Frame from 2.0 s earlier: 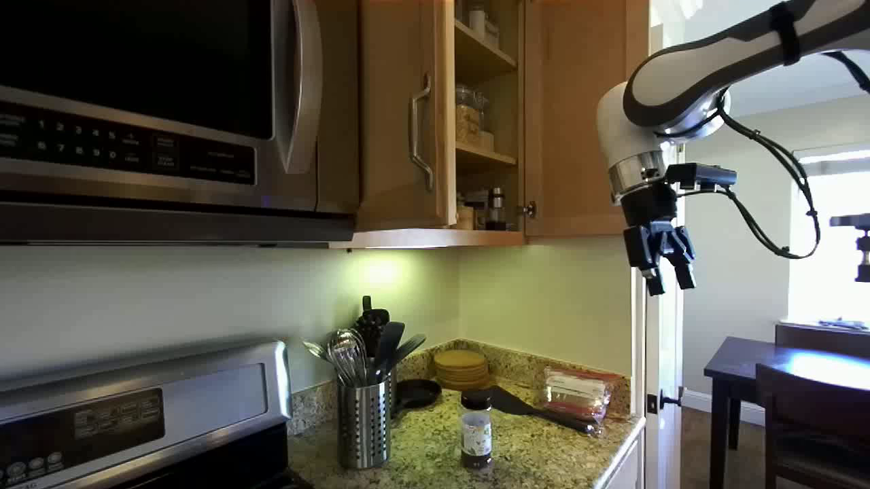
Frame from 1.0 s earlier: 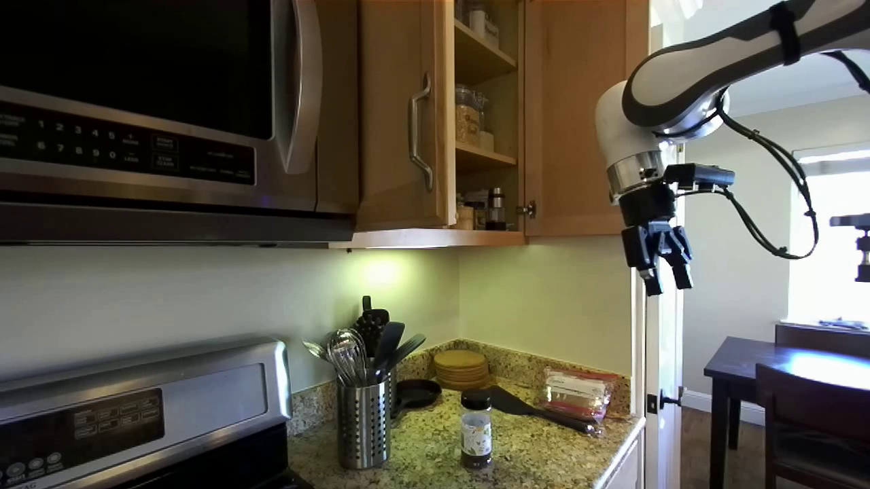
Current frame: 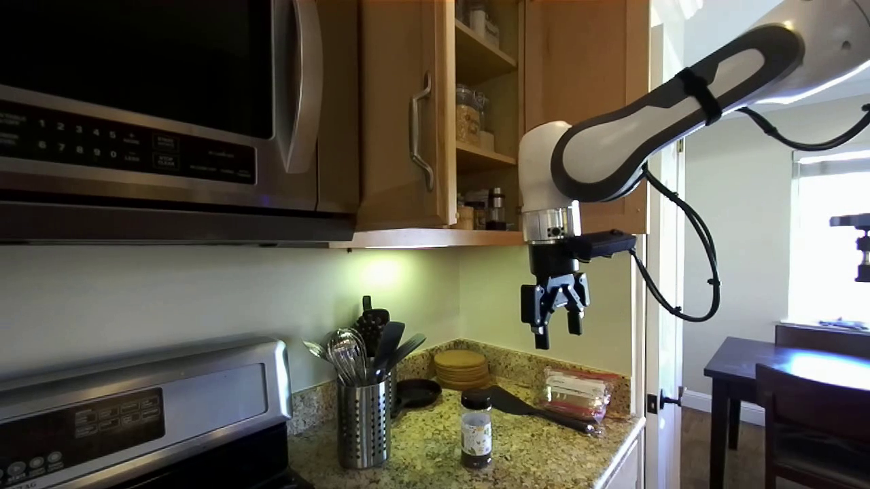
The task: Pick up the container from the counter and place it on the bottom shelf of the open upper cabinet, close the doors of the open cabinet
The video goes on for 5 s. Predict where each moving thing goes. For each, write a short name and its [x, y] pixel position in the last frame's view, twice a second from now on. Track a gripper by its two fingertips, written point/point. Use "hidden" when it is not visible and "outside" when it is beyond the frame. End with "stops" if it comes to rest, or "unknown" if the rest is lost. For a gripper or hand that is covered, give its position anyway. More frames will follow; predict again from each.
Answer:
gripper: [573, 333]/[544, 347] [568, 330]/[538, 344] [534, 358]/[497, 368] [515, 390]/[478, 403] [518, 393]/[482, 407] [520, 390]/[484, 403] [522, 406]/[488, 417] [514, 422]/[481, 431] [504, 417]/[472, 422] [490, 412]/[461, 417] [470, 393]/[442, 400]

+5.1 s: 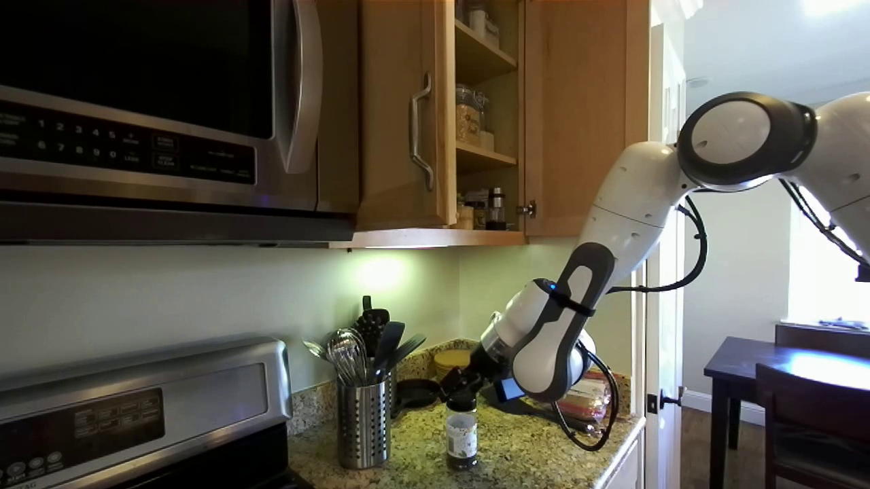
spice jar with black lid: [461, 432] [462, 432] [459, 435] [461, 433] [463, 432] [468, 429] [485, 421] [501, 412] [496, 398] [486, 364] [480, 325]
gripper: [471, 391]/[444, 398] [472, 394]/[445, 403] [471, 404]/[444, 414] [474, 407]/[447, 417] [471, 402]/[446, 410] [469, 406]/[448, 413] [492, 399]/[470, 407] [504, 390]/[482, 402] [499, 378]/[476, 388] [492, 346]/[468, 349] [488, 311]/[465, 311]

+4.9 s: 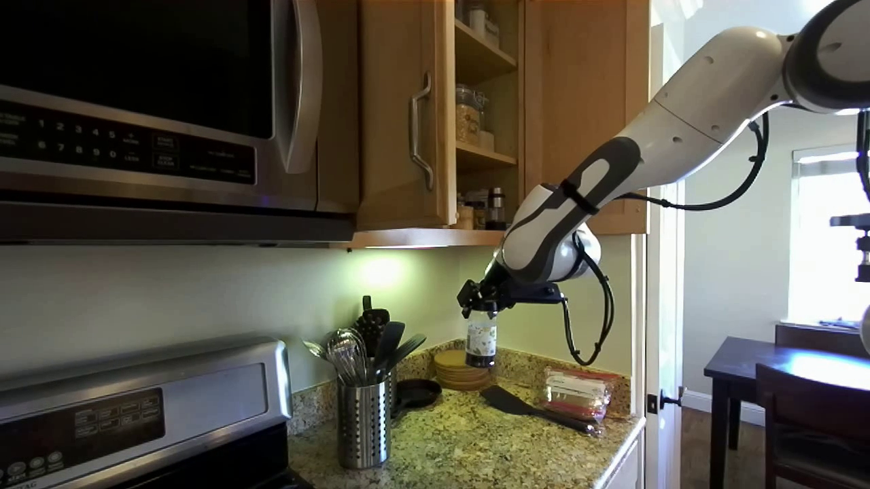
spice jar with black lid: [481, 330] [471, 289] [463, 251] [456, 212] [453, 195] [451, 189] [440, 189] hidden hidden hidden hidden
gripper: [489, 316]/[466, 316] [479, 278]/[456, 277] [466, 237]/[442, 236] [462, 197]/[437, 196] [463, 175]/[437, 171] [461, 169]/[435, 163] [448, 174]/[423, 168] [431, 183]/[406, 178] [419, 185]/[395, 181] [423, 199]/[392, 197] [425, 193]/[394, 190]

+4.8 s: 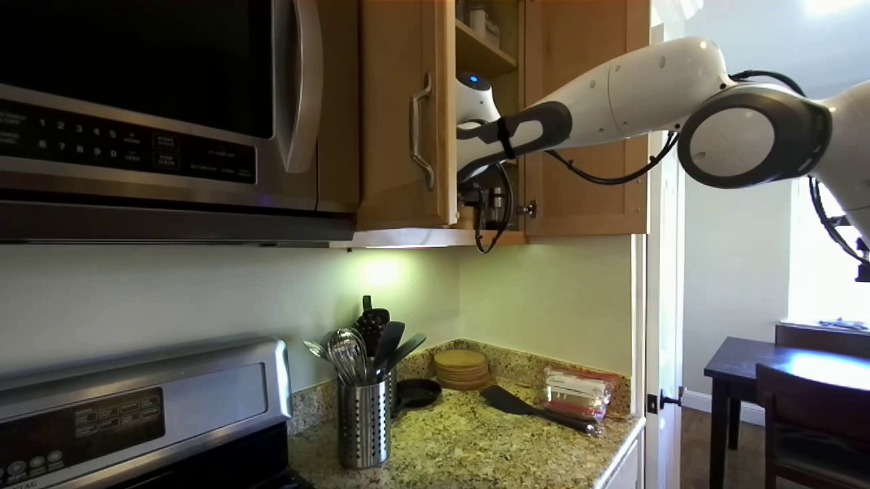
gripper: [424, 197]/[393, 195] [427, 188]/[396, 186] [443, 168]/[411, 167] [470, 210]/[438, 211] [500, 264]/[467, 268] [529, 308]/[496, 315] [533, 314]/[500, 323] [536, 301]/[509, 308] [541, 277]/[521, 279] [552, 256]/[537, 256] [539, 248]/[528, 245]

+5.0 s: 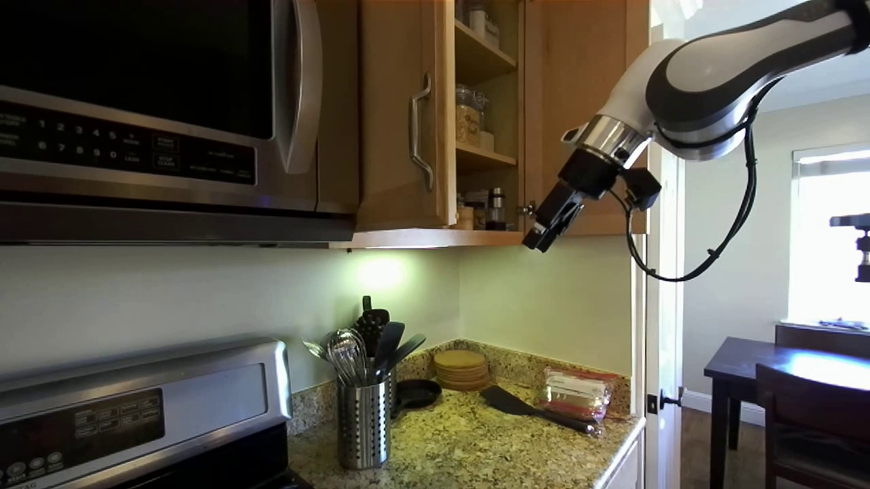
wooden cabinet door with metal handle: [406, 114] [406, 114] [406, 114] [406, 114] [406, 114] [406, 114] [409, 114] [420, 114] [436, 115] [445, 115] [445, 115]
gripper: [539, 248]/[528, 245] [525, 218]/[525, 209] [511, 193]/[523, 175] [501, 146]/[518, 118] [471, 141]/[473, 112] [450, 144]/[441, 120] [450, 139]/[436, 121] [454, 144]/[439, 136] [488, 147]/[474, 149] [540, 156]/[524, 167] [543, 161]/[525, 175]

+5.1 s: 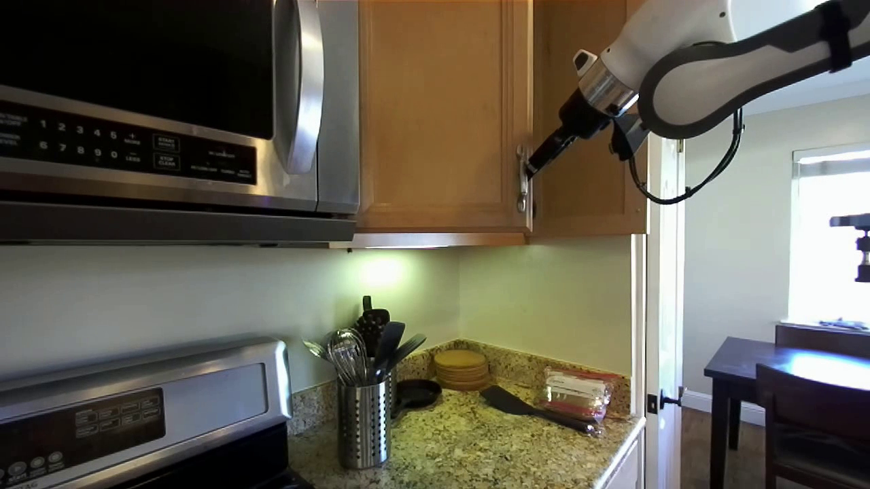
wooden cabinet door with metal handle: [444, 115] [439, 115] [432, 115] [430, 115] [427, 115] [424, 115] [421, 115] [418, 115] [415, 115] stops
gripper: [542, 160]/[525, 176] [552, 179]/[536, 199] [573, 211]/[560, 232] [578, 250]/[565, 262] [581, 251]/[568, 263] [602, 251]/[583, 265] [620, 240]/[596, 254] [636, 225]/[610, 240] [658, 214]/[632, 226] [674, 209]/[650, 217] [667, 214]/[645, 217]

